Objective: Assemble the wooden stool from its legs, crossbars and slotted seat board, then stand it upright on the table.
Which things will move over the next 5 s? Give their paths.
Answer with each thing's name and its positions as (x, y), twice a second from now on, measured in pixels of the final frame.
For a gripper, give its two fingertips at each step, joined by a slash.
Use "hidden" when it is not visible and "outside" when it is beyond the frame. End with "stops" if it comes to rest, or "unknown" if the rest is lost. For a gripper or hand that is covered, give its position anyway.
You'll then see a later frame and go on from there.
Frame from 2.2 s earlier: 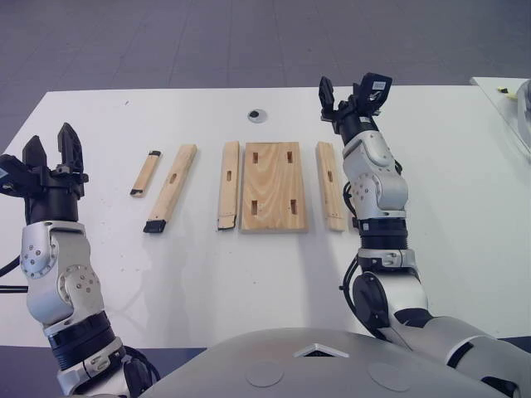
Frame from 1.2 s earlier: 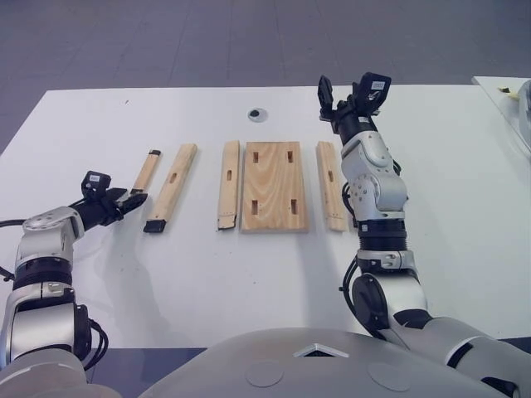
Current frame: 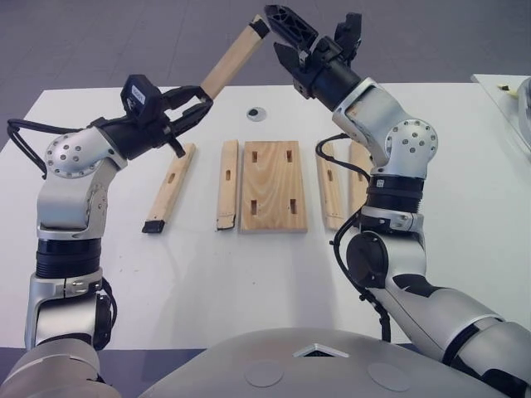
short wooden crossbar with black ends: (232, 61) (239, 59) (245, 58) (351, 149) (345, 149) (345, 151) stops
left gripper: (202, 89)/(212, 102) (204, 91)/(216, 105) (206, 94)/(220, 108) (130, 170)/(149, 172) (129, 171)/(148, 172) (127, 165)/(146, 167) (127, 166)/(146, 168) (127, 167)/(146, 169) (127, 170)/(146, 171) (127, 176)/(147, 177) (128, 175)/(148, 176)
right gripper: (275, 43)/(266, 7) (271, 41)/(261, 15) (267, 40)/(256, 22) (353, 130)/(364, 125) (347, 130)/(358, 124) (347, 132)/(358, 127) (345, 131)/(356, 126) (344, 132)/(355, 126) (347, 135)/(358, 131) (346, 138)/(357, 136) (338, 161)/(353, 158)

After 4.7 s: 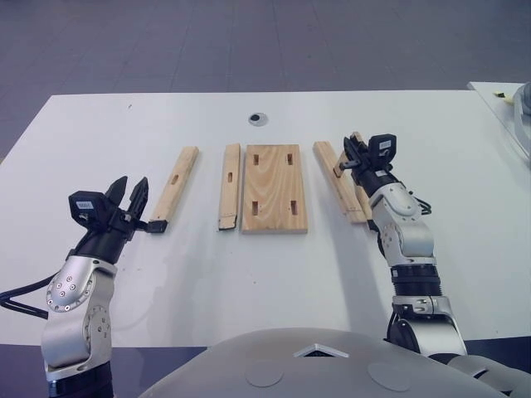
short wooden crossbar with black ends: (348, 154) (343, 154) (347, 157) (325, 46) (295, 69) (290, 83) (217, 50) (224, 149) (248, 152) (272, 154) (288, 166)
plain wooden leg: (339, 182) (336, 182) (339, 184) (280, 83) (232, 98) (230, 116) (172, 85) (173, 160) (193, 159) (214, 157) (230, 167)
left gripper: (126, 176)/(146, 177) (129, 174)/(149, 175) (135, 175)/(154, 175) (168, 103)/(178, 106) (186, 41)/(190, 52) (190, 41)/(197, 54) (122, 21)/(124, 36) (154, 116)/(165, 141) (179, 116)/(188, 144) (204, 116)/(211, 147) (225, 129)/(229, 160)
right gripper: (345, 138)/(356, 137) (333, 176)/(351, 172) (329, 188)/(349, 181) (279, 99)/(290, 95) (241, 128)/(258, 119) (241, 144)/(256, 133) (242, 139)/(247, 133) (277, 82)/(285, 78) (280, 73)/(288, 68) (284, 63)/(291, 59) (286, 56)/(294, 51)

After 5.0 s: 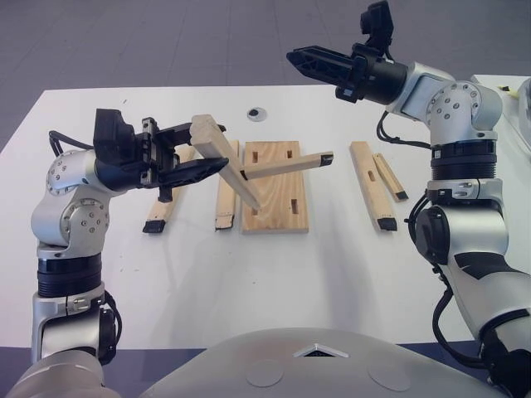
short wooden crossbar with black ends: (288, 166) (280, 179) (280, 182) (286, 183) (284, 185) (286, 187) (291, 193) stops
plain wooden leg: (230, 167) (227, 180) (229, 181) (236, 182) (235, 185) (238, 187) (243, 199) stops
wooden leg with thin black tip: (227, 184) (227, 184) (227, 184) (227, 184) (227, 184) (227, 184) (227, 184) (227, 184) (227, 184) (216, 181) (205, 177)
left gripper: (225, 129)/(229, 160) (225, 145)/(230, 175) (229, 148)/(233, 178) (235, 148)/(239, 179) (233, 153)/(237, 182) (236, 157)/(239, 184) (239, 194)/(245, 217) (168, 183)/(201, 197) (207, 207)/(240, 208) (187, 149)/(211, 151) (166, 91)/(182, 94)
right gripper: (286, 56)/(294, 51) (286, 56)/(294, 51) (284, 56)/(291, 52) (282, 56)/(290, 52) (278, 55)/(286, 50) (280, 47)/(289, 43) (283, 41)/(291, 37) (309, 62)/(320, 59) (309, 61)/(319, 58) (302, 39)/(311, 37) (295, 17)/(303, 17)

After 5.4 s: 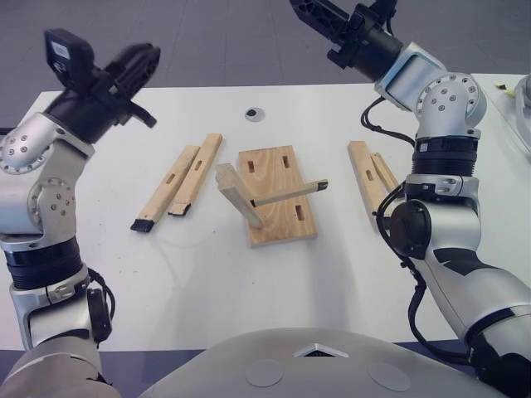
wooden leg with thin black tip: (197, 174) (198, 174) (198, 174) (199, 174) (200, 174) hidden hidden (243, 31) (228, 43) (246, 53) (317, 85)
left gripper: (149, 44)/(159, 49) (180, 168)/(197, 175) (171, 198)/(197, 202) (172, 196)/(197, 199) (158, 134)/(176, 136) (116, 8)/(130, 9) (176, 48)/(192, 53) (206, 76)/(224, 84) (190, 95)/(207, 105) (173, 126)/(188, 134) (115, 151)/(137, 152)
right gripper: (290, 0)/(297, 0) (288, 0)/(296, 0) (289, 0)/(296, 0) (290, 0)/(297, 0) (293, 1)/(300, 0) (294, 0)/(302, 0) (289, 0)/(300, 0) (280, 0)/(291, 0) (257, 0)/(267, 0) (263, 0)/(271, 0) (324, 46)/(326, 34)

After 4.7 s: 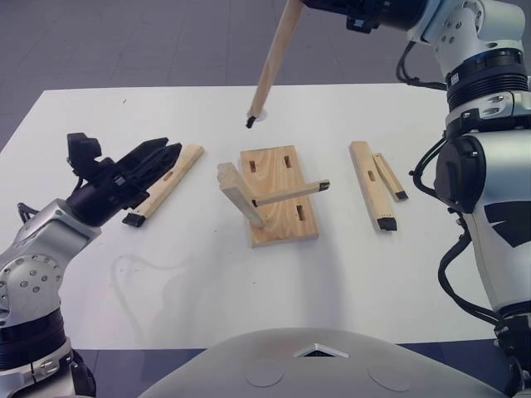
short wooden crossbar with black ends: (291, 193) (291, 193) (290, 197) (289, 198) (286, 199) (277, 197) (268, 196) (273, 195) (286, 195) (296, 194) (294, 193)
plain wooden leg: (243, 199) (243, 199) (241, 200) (240, 200) (237, 200) (227, 195) (217, 189) (222, 188) (236, 190) (247, 191) (245, 191)
wooden leg with thin black tip: (278, 50) (344, 109) (343, 155) (338, 165) (334, 172) (326, 172) (318, 172) (325, 168) (343, 160) (357, 156) (356, 167)
slotted wooden seat board: (278, 195) (278, 195) (277, 197) (277, 198) (275, 198) (267, 196) (258, 193) (263, 193) (276, 193) (286, 193) (286, 193)
left gripper: (168, 138)/(182, 144) (80, 160)/(108, 157) (51, 152)/(81, 148) (44, 153)/(74, 151) (41, 149)/(71, 149) (52, 127)/(86, 128) (63, 105)/(101, 107) (53, 93)/(95, 95) (28, 87)/(75, 89) (9, 83)/(59, 85) (9, 89)/(58, 92)
right gripper: (290, 0)/(295, 0) (347, 77)/(346, 57) (353, 123)/(348, 104) (350, 138)/(344, 119) (346, 150)/(341, 130) (340, 151)/(335, 132) (334, 152)/(330, 133) (342, 146)/(337, 127) (358, 136)/(353, 116) (371, 130)/(365, 109) (371, 141)/(364, 120)

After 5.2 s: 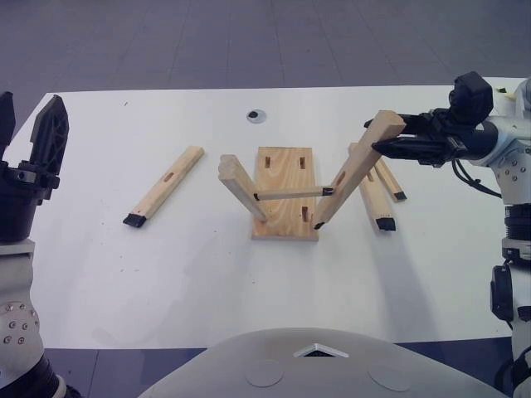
short wooden crossbar with black ends: (294, 193) (271, 185) (266, 181) (265, 180) (268, 169) (266, 158) stops
plain wooden leg: (244, 191) (223, 177) (218, 172) (217, 172) (222, 166) (221, 156) stops
wooden leg with thin black tip: (355, 171) (339, 181) (331, 174) (330, 172) (330, 162) (320, 149) (317, 144) (322, 143) (320, 148) (318, 148) (315, 143)
slotted wooden seat board: (285, 193) (275, 188) (270, 185) (269, 184) (268, 176) (265, 169) (263, 167) stops
left gripper: (9, 91)/(57, 95) (0, 112)/(38, 112) (13, 92)/(60, 95) (18, 95)/(67, 97) (22, 110)/(70, 110) (27, 116)/(75, 115) (30, 115)/(76, 114) (30, 114)/(77, 114) (31, 119)/(76, 118) (38, 127)/(82, 126) (53, 119)/(98, 119)
right gripper: (372, 146)/(364, 124) (367, 167)/(363, 146) (355, 163)/(352, 140) (351, 162)/(348, 139) (350, 152)/(349, 130) (337, 136)/(335, 115) (334, 128)/(331, 107) (340, 128)/(337, 106) (337, 134)/(335, 114) (336, 134)/(334, 114) (329, 131)/(325, 109)

